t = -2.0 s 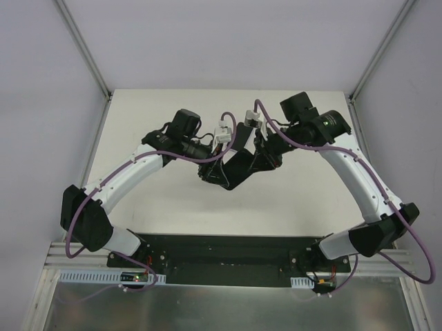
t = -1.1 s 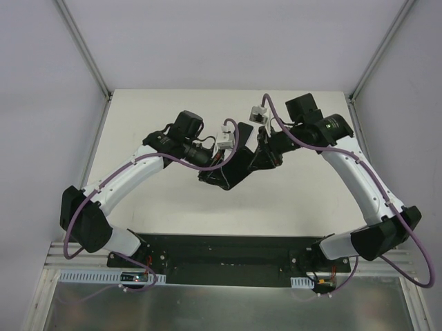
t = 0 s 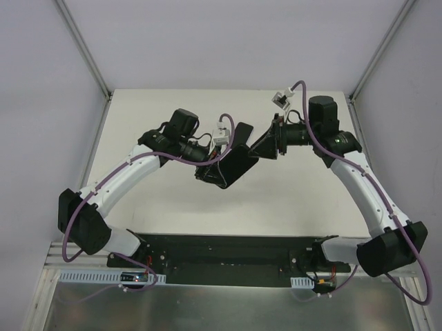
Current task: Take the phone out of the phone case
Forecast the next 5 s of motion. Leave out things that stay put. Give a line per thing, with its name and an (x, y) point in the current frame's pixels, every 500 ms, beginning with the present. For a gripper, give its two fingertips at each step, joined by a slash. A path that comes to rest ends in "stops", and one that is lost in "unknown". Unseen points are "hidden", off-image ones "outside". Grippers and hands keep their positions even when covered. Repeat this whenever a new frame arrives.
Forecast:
black phone in black case: (234, 166) (234, 165) (234, 162) (233, 161) (231, 161) (234, 166) (234, 166) (232, 165) (230, 168) (227, 172) (226, 176)
left gripper: (226, 185)/(223, 181) (226, 184)/(223, 180) (226, 182)/(223, 178) (225, 179)/(222, 176) (223, 178)/(221, 174) (225, 181)/(223, 177) (225, 183)/(222, 179) (223, 183)/(221, 180) (221, 185)/(219, 181) (217, 187)/(215, 184) (216, 190)/(214, 186)
right gripper: (248, 153)/(250, 155) (244, 151)/(246, 153) (243, 149)/(245, 151) (244, 146)/(246, 148) (245, 142)/(247, 145) (246, 136)/(249, 139) (248, 140)/(250, 143) (245, 147)/(247, 149) (242, 148)/(244, 151) (240, 150)/(242, 152) (240, 155)/(242, 157)

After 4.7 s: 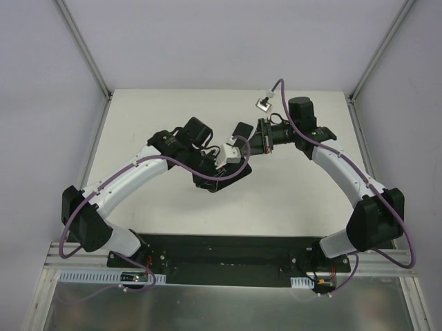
black phone in black case: (226, 174) (225, 178) (225, 181) (230, 172) (232, 166) (230, 167) (228, 171) (231, 175) (234, 181) (234, 174) (231, 163)
left gripper: (216, 188)/(214, 185) (216, 191)/(214, 187) (215, 193)/(213, 189) (222, 183)/(219, 179) (226, 177)/(223, 173) (224, 177)/(221, 173) (221, 179)/(219, 175) (222, 182)/(220, 179) (225, 187)/(223, 183) (225, 182)/(223, 178) (224, 174)/(222, 170)
right gripper: (240, 152)/(242, 154) (240, 158)/(243, 160) (241, 163)/(244, 165) (241, 170)/(243, 170) (241, 172)/(244, 170) (243, 163)/(245, 163) (243, 158)/(245, 160) (242, 156)/(244, 157) (242, 153)/(244, 155) (251, 154)/(253, 157) (258, 156)/(260, 158)

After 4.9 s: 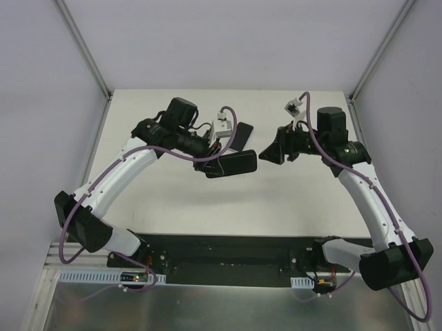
black phone in black case: (231, 164) (232, 159) (233, 153) (234, 145) (237, 135) (238, 141) (238, 142) (239, 144) (241, 145) (241, 146) (242, 152)
left gripper: (224, 174)/(222, 170) (226, 170)/(223, 166) (227, 165)/(225, 161) (229, 157)/(227, 153) (234, 148)/(231, 145) (235, 154)/(232, 150) (234, 157)/(232, 153) (235, 159)/(232, 156) (236, 158)/(233, 155) (235, 163)/(232, 159) (234, 171)/(231, 166)
right gripper: (258, 156)/(260, 158) (259, 158)/(261, 160) (259, 159)/(262, 161) (257, 155)/(259, 157) (251, 145)/(253, 147) (247, 139)/(250, 141) (248, 141)/(250, 142) (249, 144)/(251, 145) stops

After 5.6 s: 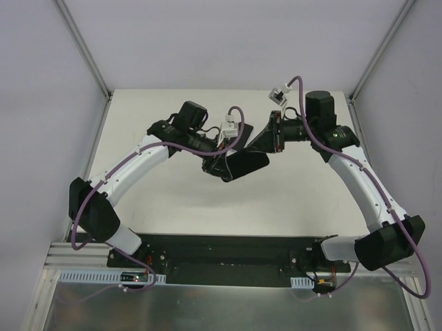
black phone in black case: (243, 165) (241, 160) (237, 166) (239, 151) (242, 137) (240, 130) (238, 127) (230, 152) (225, 162) stops
left gripper: (231, 179)/(229, 174) (230, 176)/(228, 171) (225, 179)/(223, 175) (226, 162)/(225, 159) (228, 146)/(226, 142) (229, 137)/(227, 134) (230, 130)/(228, 128) (222, 154)/(221, 150) (218, 164)/(216, 160) (222, 164)/(220, 160) (224, 159)/(223, 156)
right gripper: (246, 149)/(248, 151) (247, 154)/(251, 157) (245, 161)/(248, 163) (247, 147)/(249, 149) (249, 134)/(251, 136) (248, 128)/(250, 130) (247, 125)/(249, 127) (238, 154)/(243, 156) (234, 169)/(238, 169) stops

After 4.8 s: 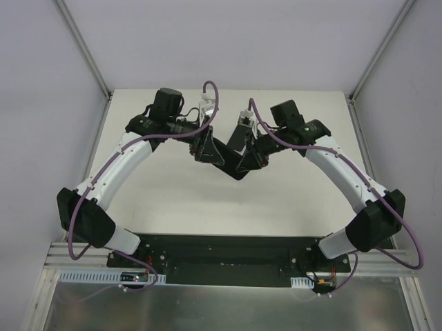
black phone in black case: (227, 159) (228, 160) (229, 161) (230, 163) (232, 167) (234, 167) (238, 166) (244, 176) (249, 193) stops
left gripper: (224, 163)/(222, 159) (225, 154)/(224, 153) (227, 145)/(226, 146) (228, 146)/(226, 147) (229, 149)/(227, 153) (230, 148)/(227, 155) (234, 147)/(231, 155) (233, 151)/(230, 157) (227, 157)/(225, 160) (242, 183)/(250, 161) (247, 195)/(262, 169)
right gripper: (236, 170)/(239, 169) (238, 170)/(241, 168) (239, 169)/(242, 168) (241, 172)/(244, 170) (244, 175)/(246, 173) (246, 174)/(249, 172) (250, 174)/(252, 172) (250, 168)/(257, 167) (248, 156)/(263, 158) (267, 154)/(286, 154) (279, 159)/(299, 160)

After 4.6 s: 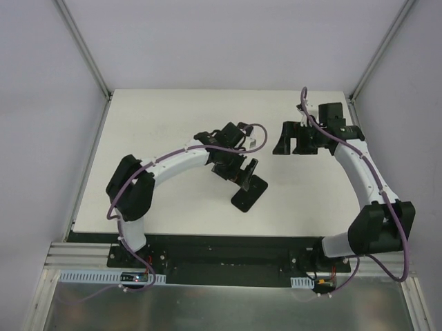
black phone in black case: (249, 193) (249, 193) (249, 193) (249, 193) (249, 192) (244, 190) (238, 179) (247, 167) (246, 163) (243, 160) (242, 161)
left gripper: (247, 190)/(256, 161) (248, 196)/(264, 172) (252, 202)/(271, 179) (254, 203)/(262, 183) (255, 203)/(248, 186) (249, 200)/(240, 183) (240, 188)/(235, 174) (245, 174)/(242, 165) (244, 168)/(241, 160) (241, 164)/(238, 157) (240, 164)/(238, 157)
right gripper: (273, 153)/(293, 153) (281, 161)/(301, 163) (285, 161)/(304, 164) (288, 161)/(307, 165) (291, 163)/(310, 167) (294, 161)/(312, 166) (286, 157)/(301, 159) (272, 156)/(279, 149) (270, 159)/(275, 145) (266, 167)/(271, 147) (256, 175)/(259, 151)

